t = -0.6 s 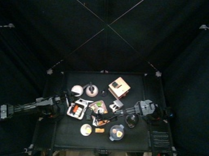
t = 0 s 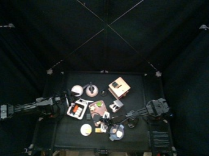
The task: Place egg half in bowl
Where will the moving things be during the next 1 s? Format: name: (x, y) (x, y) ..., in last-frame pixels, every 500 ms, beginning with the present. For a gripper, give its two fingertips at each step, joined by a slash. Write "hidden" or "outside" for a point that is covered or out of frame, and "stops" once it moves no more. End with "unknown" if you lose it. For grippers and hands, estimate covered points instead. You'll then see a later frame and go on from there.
robot's right gripper: (100, 129)/(101, 123) (113, 135)/(113, 128) (114, 137)/(114, 129)

